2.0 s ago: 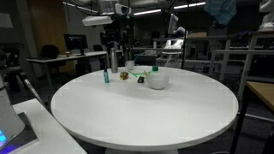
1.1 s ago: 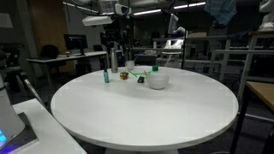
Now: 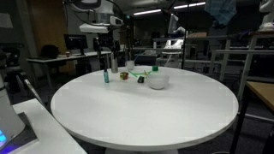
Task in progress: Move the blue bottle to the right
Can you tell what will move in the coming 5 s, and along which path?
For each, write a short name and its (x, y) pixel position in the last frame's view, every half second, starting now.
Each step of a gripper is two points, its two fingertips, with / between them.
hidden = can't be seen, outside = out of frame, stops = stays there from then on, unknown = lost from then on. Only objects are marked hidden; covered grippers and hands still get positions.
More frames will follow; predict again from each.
gripper: (114, 60)/(101, 58) (113, 65)/(102, 63) (114, 65)/(107, 61) (107, 68)/(103, 64) (103, 72)/(99, 69) (104, 69)/(99, 66) (105, 69)/(100, 66) (107, 71)/(102, 68) (108, 71)/(103, 69) (109, 71)/(104, 69) (108, 72)/(106, 70)

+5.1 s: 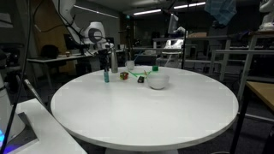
small blue bottle with black cap: (106, 76) (107, 76) (106, 75) (106, 74) (106, 74) (107, 75) (108, 76) (107, 78) (105, 81) (103, 83) (101, 86)
gripper: (108, 71)/(106, 70) (108, 71)/(107, 70) (108, 70)/(106, 70) (107, 68)/(106, 68) (108, 68)/(107, 68) (109, 69)/(108, 69) (109, 70)/(108, 69) (109, 72)/(108, 71) (107, 75)/(106, 74) (105, 77)/(104, 76) (103, 80)/(103, 79)

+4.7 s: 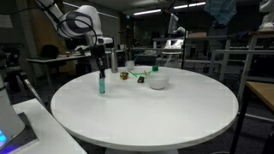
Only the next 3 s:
small blue bottle with black cap: (102, 84) (101, 87) (100, 88) stops
gripper: (104, 78)/(103, 77) (103, 81)/(102, 80) (103, 81)/(102, 80) (102, 82)/(101, 81) (102, 83)/(101, 80) (103, 81)/(100, 77) (105, 74)/(102, 70)

